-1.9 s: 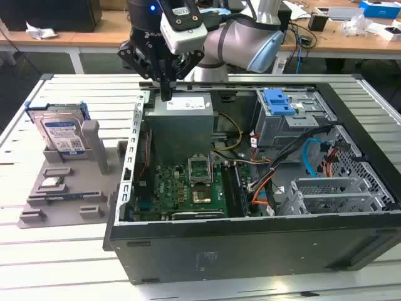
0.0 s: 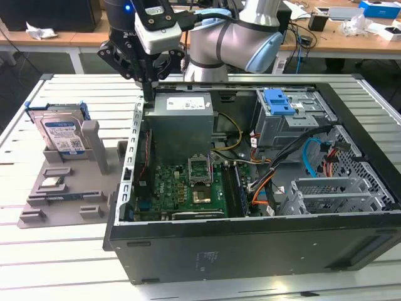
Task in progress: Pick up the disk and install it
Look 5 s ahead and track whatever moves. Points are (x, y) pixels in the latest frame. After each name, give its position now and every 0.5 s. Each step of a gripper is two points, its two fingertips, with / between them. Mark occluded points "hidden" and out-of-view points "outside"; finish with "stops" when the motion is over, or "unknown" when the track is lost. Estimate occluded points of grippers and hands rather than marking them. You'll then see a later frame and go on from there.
gripper: (153, 98)/(152, 98) (149, 98)/(149, 98) (146, 98)/(145, 98) (143, 98)/(142, 98) (139, 98)/(139, 98) (136, 98)/(135, 98) (132, 98)/(131, 98) (127, 98)/(127, 98) (122, 98)/(122, 98) (117, 98)/(116, 98) (112, 98)/(112, 98)

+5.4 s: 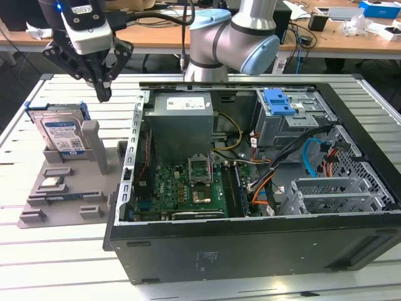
gripper: (108, 98)/(108, 98) (100, 98)/(99, 98) (92, 98)/(92, 98) (87, 98)/(86, 98) (83, 98)/(82, 98) (77, 98)/(77, 98) (70, 98)/(70, 98) (64, 98)/(63, 98) (58, 98)/(58, 98) (53, 98)/(52, 98) (48, 98)/(48, 98)

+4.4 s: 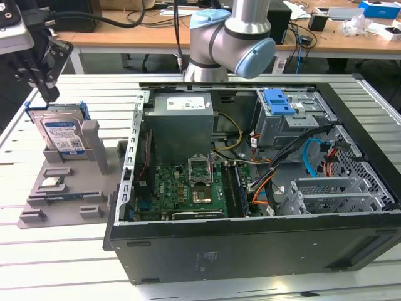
gripper: (54, 98)/(53, 98) (49, 98)/(49, 98) (43, 98)/(43, 98) (39, 98)/(38, 98) (34, 98)/(34, 98) (31, 98)/(30, 98) (26, 98)/(25, 98) (20, 98)/(20, 98) (14, 98)/(13, 98) (7, 98)/(6, 98) (6, 98)/(6, 98)

